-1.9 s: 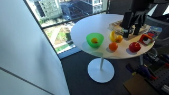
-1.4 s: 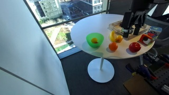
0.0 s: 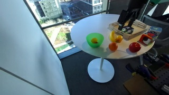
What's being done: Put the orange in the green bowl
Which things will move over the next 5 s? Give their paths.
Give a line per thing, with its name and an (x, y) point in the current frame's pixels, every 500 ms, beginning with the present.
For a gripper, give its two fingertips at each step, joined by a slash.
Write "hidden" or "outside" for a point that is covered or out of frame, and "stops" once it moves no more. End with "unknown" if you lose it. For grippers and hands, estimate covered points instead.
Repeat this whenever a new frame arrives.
gripper: (129, 27)/(120, 30) (132, 29)/(124, 33) (134, 29)/(125, 34) (133, 30)/(125, 35) (130, 34)/(122, 39) (125, 37)/(118, 43) (121, 39)/(115, 44) (118, 40)/(112, 46) (116, 41)/(111, 47) (115, 42)/(110, 48) (115, 43)/(111, 48)

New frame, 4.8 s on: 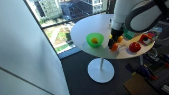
orange: (113, 46) (113, 46) (114, 45) (115, 40) (111, 38) (108, 35) (104, 32) (100, 34) (98, 36) (98, 39) (98, 41)
gripper: (115, 42)/(110, 48) (115, 43)/(111, 48) (116, 42)/(112, 47) (117, 38)/(112, 42) (114, 33)/(109, 37) (111, 30)/(105, 33) (107, 30)/(101, 33) (102, 32)/(96, 35) (101, 34)/(95, 37) (102, 34)/(95, 38) (103, 34)/(96, 38)

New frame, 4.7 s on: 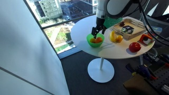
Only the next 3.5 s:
gripper: (103, 34)/(95, 38) (104, 34)/(96, 38) (107, 31)/(99, 35) (113, 30)/(104, 34) (121, 30)/(112, 34) (130, 30)/(121, 35) (137, 27)/(127, 32) (141, 24)/(132, 29)

